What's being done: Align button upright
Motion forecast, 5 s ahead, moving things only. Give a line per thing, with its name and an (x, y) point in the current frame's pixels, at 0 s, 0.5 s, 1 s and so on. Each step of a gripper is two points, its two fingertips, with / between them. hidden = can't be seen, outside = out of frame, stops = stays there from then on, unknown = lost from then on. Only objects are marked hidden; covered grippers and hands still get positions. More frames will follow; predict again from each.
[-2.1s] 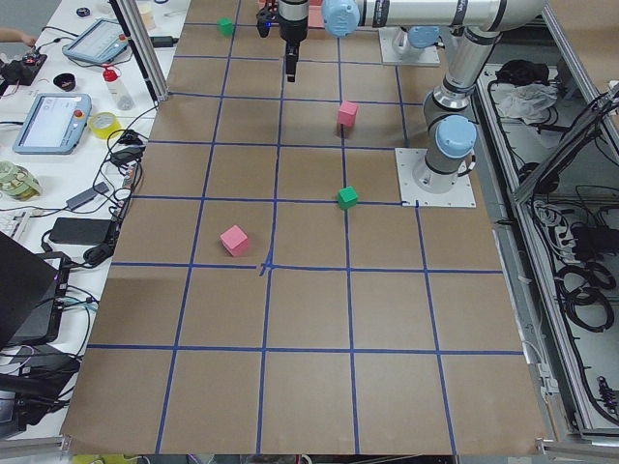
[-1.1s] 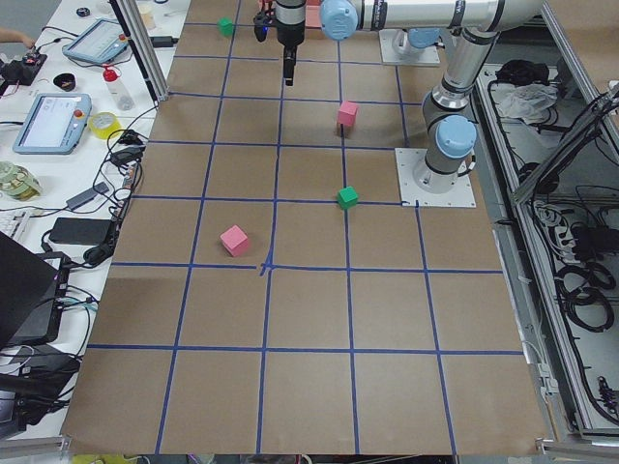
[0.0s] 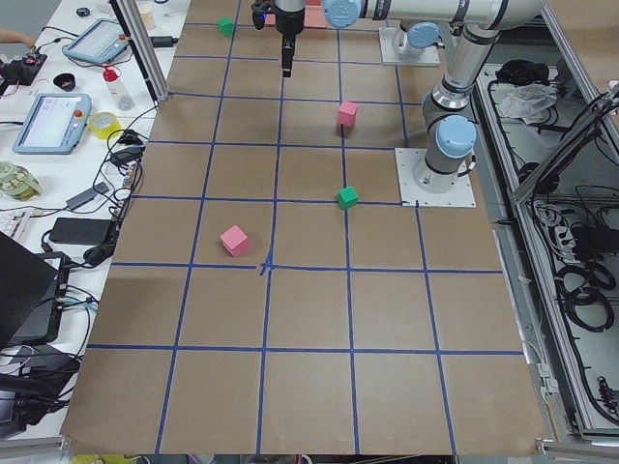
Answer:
robot's right gripper: outside outside outside outside outside (289, 4)/outside (295, 8)/outside (296, 11)/outside (298, 14)/(300, 5) (298, 8)/(299, 3) outside

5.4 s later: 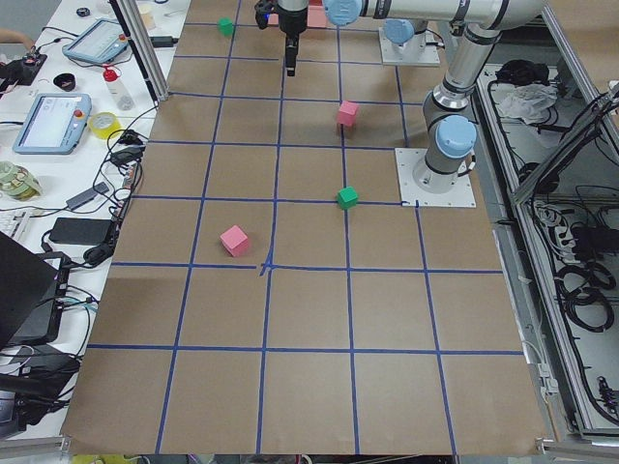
yellow-capped black push button: hidden hidden (252, 57) (253, 65) (255, 79) (257, 94) (259, 98) stops
robot's left gripper: (291, 77)/(293, 58) (291, 77)/(293, 58) (291, 77)/(293, 58) (291, 77)/(293, 58) (291, 77)/(293, 58) (293, 78)/(294, 59) (295, 81)/(295, 63) (292, 88)/(294, 71) (290, 98)/(292, 81) (291, 99)/(291, 83) (285, 100)/(286, 83)
robot's right gripper: outside outside (268, 34)/(267, 30) (258, 76)/(258, 71) (260, 94)/(260, 89) (263, 99)/(263, 95) (266, 101)/(266, 96) (265, 94)/(264, 83) (263, 64)/(261, 52) (275, 8)/outside outside

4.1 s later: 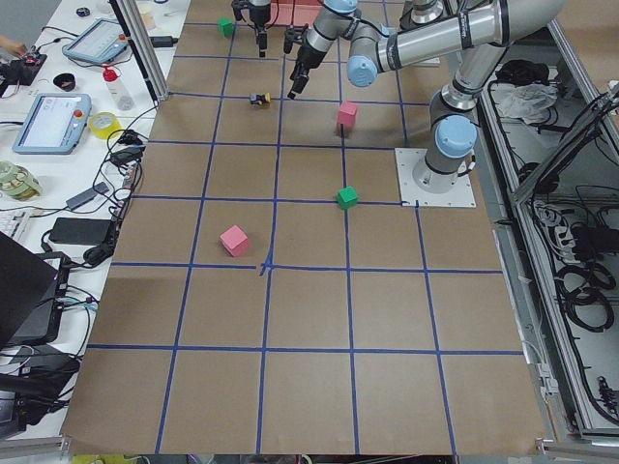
yellow-capped black push button: (260, 99) (260, 99) (260, 99) (260, 99) (260, 99) (260, 99) (260, 99) (260, 99) (259, 94) (255, 83) (261, 79)
robot's left gripper: (290, 99)/(292, 83) (290, 99)/(290, 82) (284, 100)/(285, 84) (279, 99)/(281, 84) (271, 101)/(273, 86) (269, 103)/(271, 89) (268, 104)/(269, 91) (266, 104)/(268, 93) (264, 98)/(265, 91) (261, 86)/(262, 80) (270, 81)/(271, 74)
robot's right gripper: (264, 52)/(261, 40) outside outside outside outside outside outside outside outside outside outside

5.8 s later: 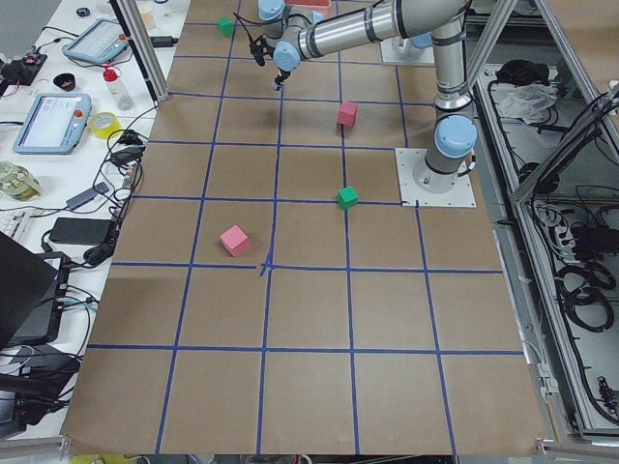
robot's left gripper: (285, 79)/(281, 72) (285, 83)/(279, 76) (284, 87)/(277, 81) (285, 87)/(278, 81) (287, 90)/(273, 75) (279, 87)/(268, 69) (281, 72)/(279, 55) (287, 73)/(290, 57) (278, 76)/(282, 58) (281, 70)/(287, 52) (283, 71)/(289, 53)

